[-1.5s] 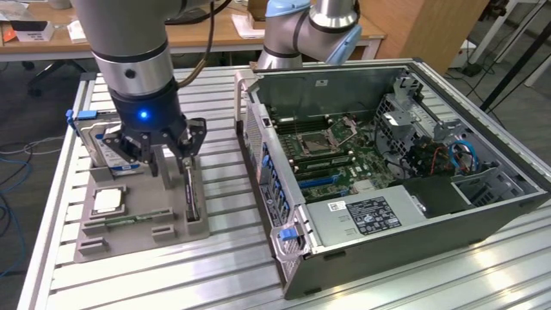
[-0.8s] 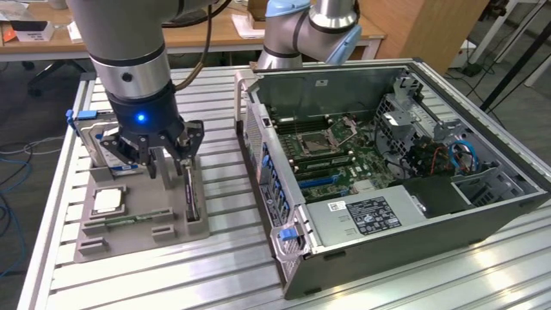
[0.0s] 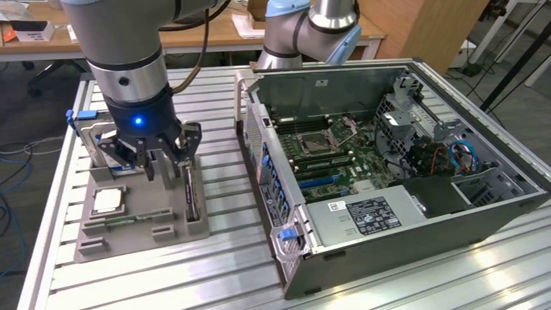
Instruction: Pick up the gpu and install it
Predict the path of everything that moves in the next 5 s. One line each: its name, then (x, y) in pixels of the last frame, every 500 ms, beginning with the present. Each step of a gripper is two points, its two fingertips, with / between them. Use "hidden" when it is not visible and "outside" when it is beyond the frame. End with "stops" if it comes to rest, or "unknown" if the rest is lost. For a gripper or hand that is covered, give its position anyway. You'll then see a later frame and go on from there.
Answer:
gripper: (177, 175)/(153, 177) (176, 176)/(152, 179) (175, 177)/(151, 180) (174, 179)/(150, 181) (173, 180)/(149, 182) (172, 181)/(148, 184) (172, 181)/(148, 183) (172, 179)/(149, 182) (182, 176)/(159, 179) (192, 174)/(169, 177) (199, 175)/(176, 177)

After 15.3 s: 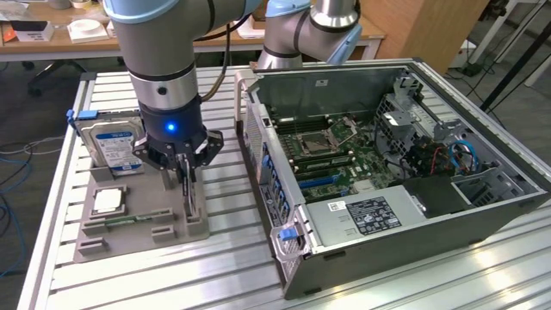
graphics card: (189, 186) (189, 186) (188, 186) (188, 183) (187, 181) (186, 178) (185, 176) (185, 172) (184, 169) (184, 166) (183, 162)
gripper: (193, 179)/(183, 180) (193, 179)/(183, 180) (193, 179)/(183, 180) (193, 177)/(183, 178) (192, 174)/(182, 176) (191, 170)/(181, 171) (191, 168)/(181, 169) (191, 165)/(180, 166) (190, 162)/(179, 163) (189, 158)/(179, 159) (189, 154)/(178, 155)

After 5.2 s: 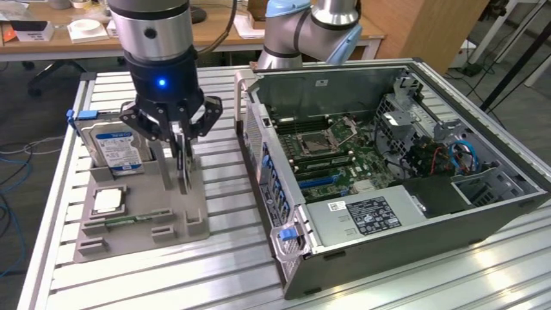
graphics card: (183, 161) (182, 158) (182, 155) (182, 151) (182, 148) (181, 145) (180, 141) (180, 137) (179, 134) (179, 130) (178, 127)
gripper: (189, 153)/(178, 154) (188, 151)/(177, 152) (188, 148)/(176, 149) (187, 145)/(176, 146) (187, 141)/(175, 142) (186, 139)/(175, 140) (186, 135)/(174, 136) (185, 132)/(173, 133) (184, 128)/(172, 129) (184, 125)/(172, 126) (183, 122)/(171, 123)

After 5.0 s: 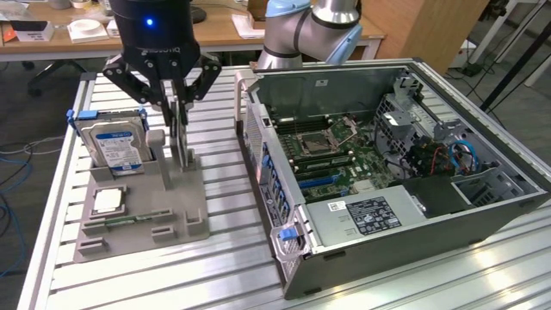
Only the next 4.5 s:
graphics card: (178, 127) (178, 122) (177, 118) (176, 114) (175, 111) (176, 110) (177, 108) stops
gripper: (183, 122)/(171, 123) (183, 117)/(170, 118) (182, 113)/(169, 114) (181, 109)/(168, 110) (180, 105)/(168, 106) (180, 102)/(167, 103) (180, 102)/(167, 102) (184, 101)/(171, 102) stops

